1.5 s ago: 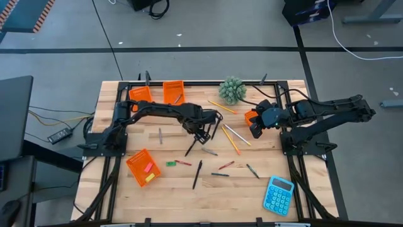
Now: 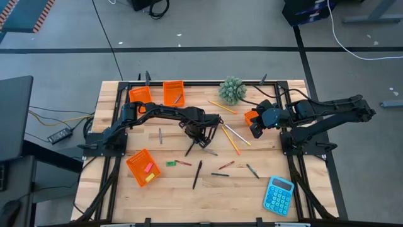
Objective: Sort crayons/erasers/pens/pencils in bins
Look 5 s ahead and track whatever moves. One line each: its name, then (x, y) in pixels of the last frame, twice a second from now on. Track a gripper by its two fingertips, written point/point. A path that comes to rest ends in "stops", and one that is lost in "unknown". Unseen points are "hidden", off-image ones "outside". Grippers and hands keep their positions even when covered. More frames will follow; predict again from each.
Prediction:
black pen: (192, 146) (200, 139) (208, 133) (219, 115) (232, 95) (238, 90) (239, 89) (244, 87) (248, 87) (250, 92) hidden
robot's left gripper: (194, 139)/(197, 142) (196, 139)/(197, 141) (212, 129)/(213, 130) (223, 111)/(224, 112) (235, 89)/(236, 90) (240, 83)/(241, 83) (241, 82)/(242, 82) (240, 86)/(241, 87) (210, 82)/(210, 84) (199, 78)/(199, 80) (198, 85)/(198, 87)
robot's right gripper: (251, 120)/(251, 120) (251, 121)/(251, 121) (253, 116)/(253, 116) (263, 99)/(263, 99) (257, 102)/(259, 100) (234, 97)/(239, 94) (234, 94)/(237, 92) (236, 95)/(237, 95) (241, 88)/(242, 88) (246, 107)/(248, 108) (250, 113)/(251, 114)

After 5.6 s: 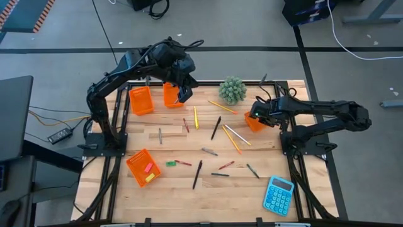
robot's left gripper: (197, 85)/(198, 86) (197, 86)/(197, 87) (197, 89)/(197, 90) (201, 90)/(201, 91) (201, 90)/(201, 91) (201, 90)/(201, 91) (195, 91)/(195, 91) (193, 82)/(193, 83) (184, 81)/(184, 82) stops
robot's right gripper: (263, 122)/(264, 122) (259, 122)/(261, 123) (259, 122)/(260, 122) (259, 122)/(260, 122) (257, 120)/(259, 121) (256, 120)/(260, 121) (243, 114)/(248, 115) (223, 116)/(227, 116) (219, 125)/(223, 126) (216, 126)/(219, 127) (216, 127)/(219, 128)

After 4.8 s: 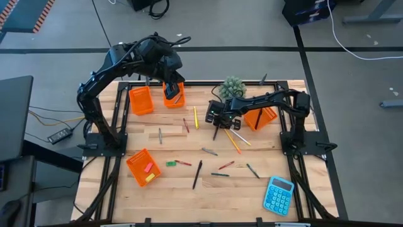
black pen: (217, 128) (218, 129) (219, 128) (226, 124) (252, 117) (260, 118) stops
robot's left gripper: (184, 80)/(184, 81) (183, 81)/(184, 82) (183, 81)/(183, 82) (182, 82)/(182, 83) (182, 83)/(182, 83) (179, 85)/(179, 85) stops
robot's right gripper: (216, 127)/(220, 128) (216, 128)/(220, 128) (218, 128)/(219, 128) (221, 124)/(222, 124) (254, 117)/(256, 117) (258, 120)/(259, 121) (260, 115)/(262, 116) (262, 114)/(263, 115) (262, 117)/(264, 117) (261, 117)/(262, 117) (257, 117)/(262, 119)

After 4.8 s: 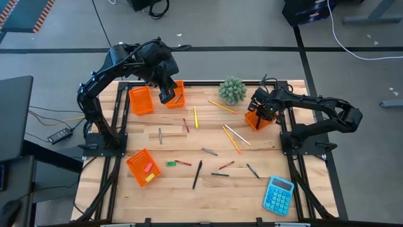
robot's left gripper: (176, 87)/(177, 88) (179, 87)/(179, 88) (188, 90)/(192, 94) (191, 102)/(195, 107) (186, 111)/(191, 115) (184, 129)/(189, 131) (184, 124)/(189, 124) (183, 120)/(188, 120) (183, 123)/(188, 122) stops
robot's right gripper: (259, 117)/(262, 118) (249, 113)/(255, 115) (245, 110)/(250, 109) (252, 119)/(257, 115) (264, 113)/(269, 109) (265, 111)/(270, 107) (257, 108)/(262, 104) (252, 110)/(257, 106) stops

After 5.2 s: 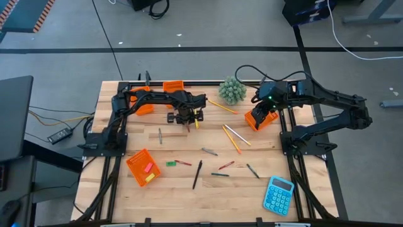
dark red crayon: (188, 125) (187, 125) (186, 125) (186, 125) (188, 121) (190, 108) (179, 96) (172, 93) (174, 95) (176, 97) (178, 99)
robot's left gripper: (185, 124)/(189, 124) (184, 124)/(188, 124) (185, 124)/(187, 124) (185, 125)/(187, 125) (190, 123)/(191, 123) (190, 107)/(192, 108) (179, 90)/(180, 91) (172, 94)/(173, 94) (174, 96)/(175, 96) (175, 95)/(177, 95) (171, 91)/(177, 93)
robot's right gripper: (253, 110)/(258, 106) (253, 110)/(258, 106) (254, 110)/(258, 106) (253, 110)/(257, 106) (254, 108)/(258, 103) (255, 103)/(260, 99) (256, 101)/(261, 97) stops

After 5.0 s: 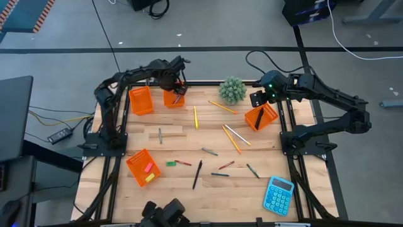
gray crayon: (160, 136) (160, 136) (160, 136) (160, 136) (160, 136) (160, 136) (160, 136) (160, 136) (164, 136) (168, 136) (170, 136)
robot's left gripper: (171, 91)/(177, 93) (172, 105)/(178, 107) (158, 133)/(165, 134) (156, 134)/(163, 135) (157, 135)/(163, 136) (159, 135)/(164, 136) (159, 136)/(163, 136) (160, 136)/(162, 136) (165, 134)/(166, 134) (166, 132)/(168, 132) (170, 135)/(174, 135)
robot's right gripper: (255, 98)/(260, 97) (255, 99)/(260, 96) (254, 102)/(259, 98) (253, 104)/(258, 101) (253, 107)/(258, 104) stops

